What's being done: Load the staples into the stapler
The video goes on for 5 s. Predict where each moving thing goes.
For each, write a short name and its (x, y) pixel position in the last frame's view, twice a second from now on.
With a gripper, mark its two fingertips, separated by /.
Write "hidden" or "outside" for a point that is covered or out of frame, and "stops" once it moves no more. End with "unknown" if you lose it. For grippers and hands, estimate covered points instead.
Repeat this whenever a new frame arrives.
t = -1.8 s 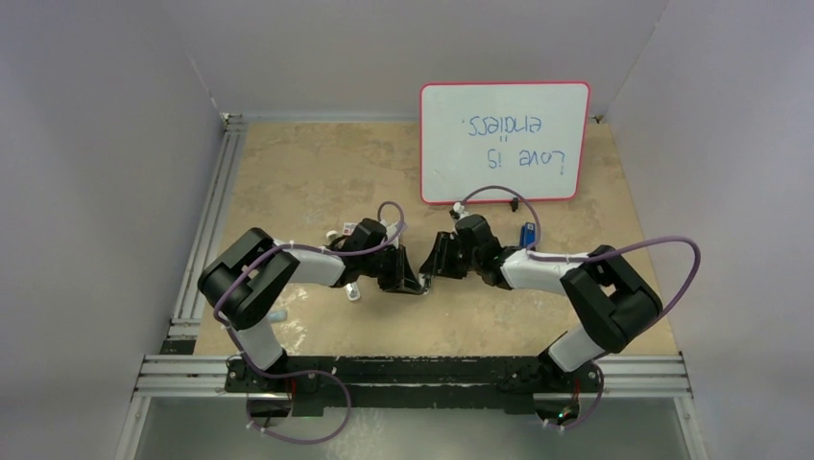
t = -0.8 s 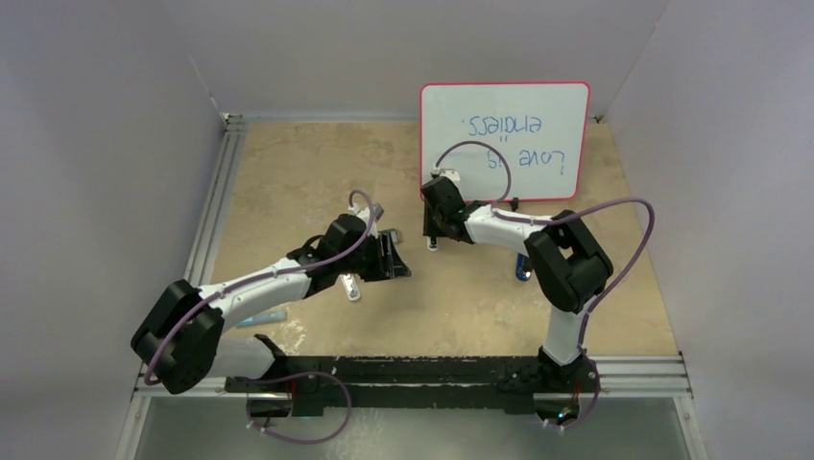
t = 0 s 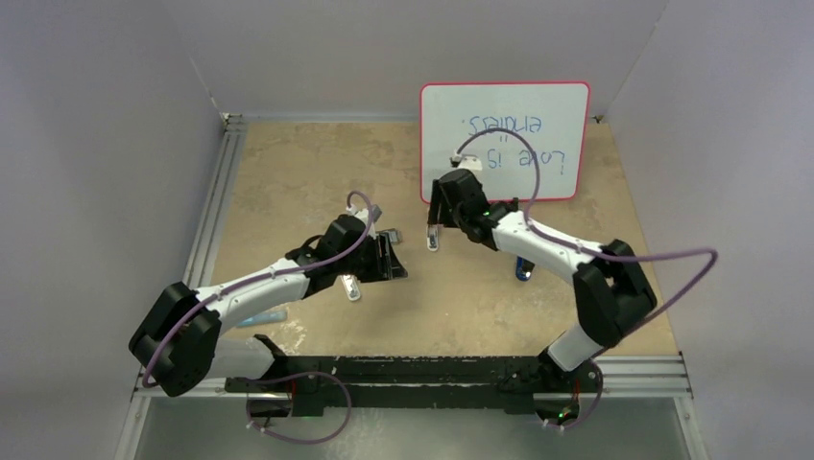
blue and black stapler: (525, 252) (525, 252) (523, 252) (515, 250) (483, 258) (461, 264) (457, 265) (451, 266) stops
robot's left gripper: (393, 275)/(406, 273) (392, 273)/(408, 271) (391, 273)/(408, 272) (391, 274)/(408, 273) (392, 276)/(409, 275) (394, 274)/(412, 273) (396, 277)/(413, 275) (400, 278)/(418, 277) (422, 282)/(437, 278) (437, 288)/(445, 285) (441, 290)/(443, 289)
robot's right gripper: (434, 211)/(457, 213) (507, 212)/(535, 231) (520, 230)/(539, 247) (521, 237)/(526, 241) (470, 250)/(476, 252) (455, 256)/(475, 262) (451, 272)/(467, 276) (455, 274)/(466, 277) (448, 271)/(457, 275) stops

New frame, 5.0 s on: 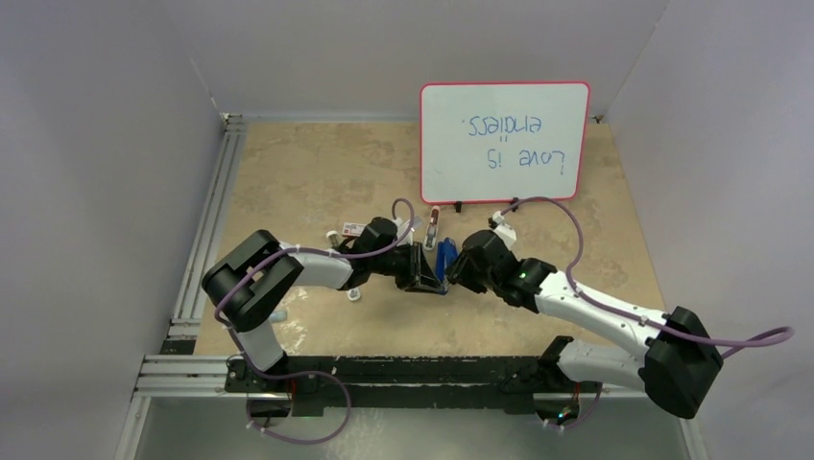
blue and black stapler: (445, 266) (452, 261) (460, 257) (466, 253) (466, 253) (462, 257) (456, 264) (453, 265) (458, 255) (456, 240) (454, 228)
robot's left gripper: (441, 290)/(443, 289) (441, 295)/(443, 294) (441, 298)/(443, 298) (439, 301)/(442, 300) (440, 301)/(442, 300) (440, 302)/(443, 302) (442, 303)/(444, 303) (442, 303)/(445, 302) (437, 301)/(445, 299) (425, 288)/(439, 286) (413, 280)/(430, 278)
robot's right gripper: (447, 271)/(456, 275) (470, 253)/(479, 258) (498, 216)/(506, 221) (491, 209)/(502, 214) (479, 211)/(501, 219) (469, 220)/(495, 229) (455, 245)/(474, 251) (457, 252)/(461, 253) (463, 242)/(468, 244) (458, 231)/(463, 231) (448, 224)/(461, 225)

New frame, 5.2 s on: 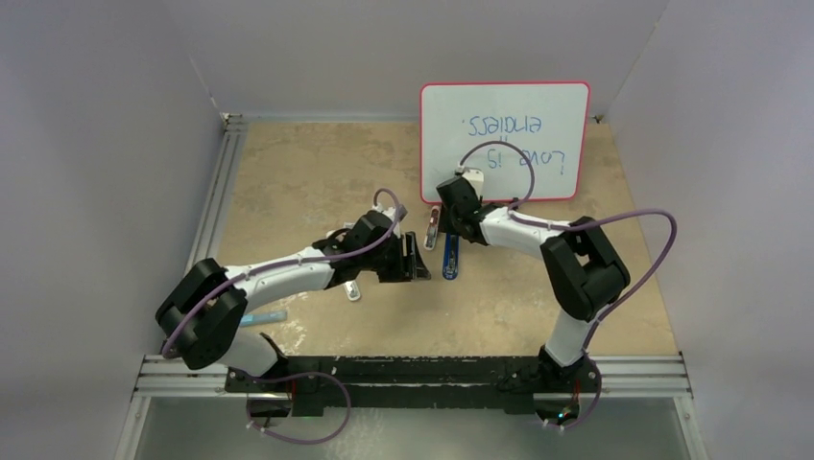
robot's left gripper: (412, 278)/(429, 276) (396, 250)/(414, 250) (346, 222)/(367, 223) (349, 218)/(369, 220) (330, 228)/(350, 227) stops
robot's right gripper: (446, 223)/(462, 225) (442, 198)/(454, 199) (403, 220)/(414, 218) (398, 233)/(409, 229) (387, 233)/(392, 231) (380, 233)/(389, 229) (386, 234)/(393, 230) (385, 234)/(392, 230) (385, 232)/(388, 231) (388, 218)/(391, 217) (420, 266)/(423, 265)

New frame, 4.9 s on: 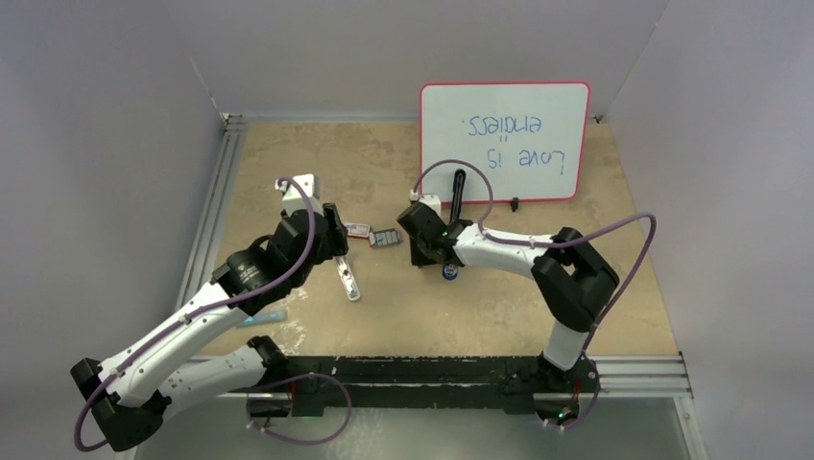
robot's right gripper: (417, 257)/(420, 257) (415, 275)/(419, 274) (415, 275)/(424, 274) (415, 275)/(421, 274) (417, 273)/(420, 273) (446, 226)/(450, 227) (455, 230)/(459, 231) stops

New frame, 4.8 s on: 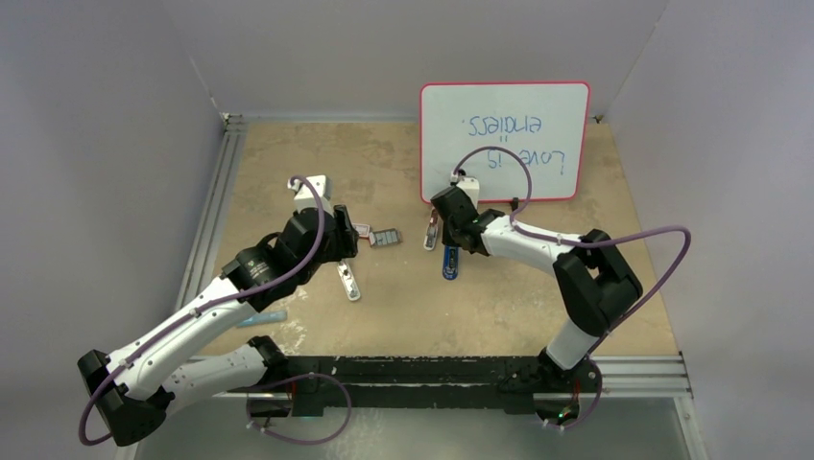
robot's right gripper: (452, 235)/(456, 236) (452, 236)/(457, 236) (451, 234)/(458, 235) (404, 225)/(419, 224) (381, 232)/(390, 230) stops

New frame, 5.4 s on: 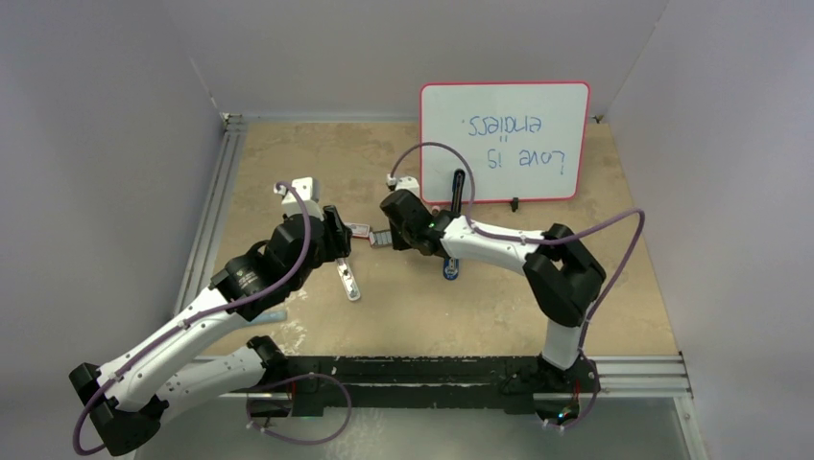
robot's right gripper: (397, 238)/(400, 237) (411, 274)/(415, 273) (407, 273)/(415, 272) (411, 273)/(416, 273) (409, 273)/(416, 272) (410, 273)/(419, 273) (411, 273)/(416, 274) (409, 272)/(415, 272) (411, 271)/(415, 271) (423, 249)/(426, 249) (436, 224)/(440, 225)

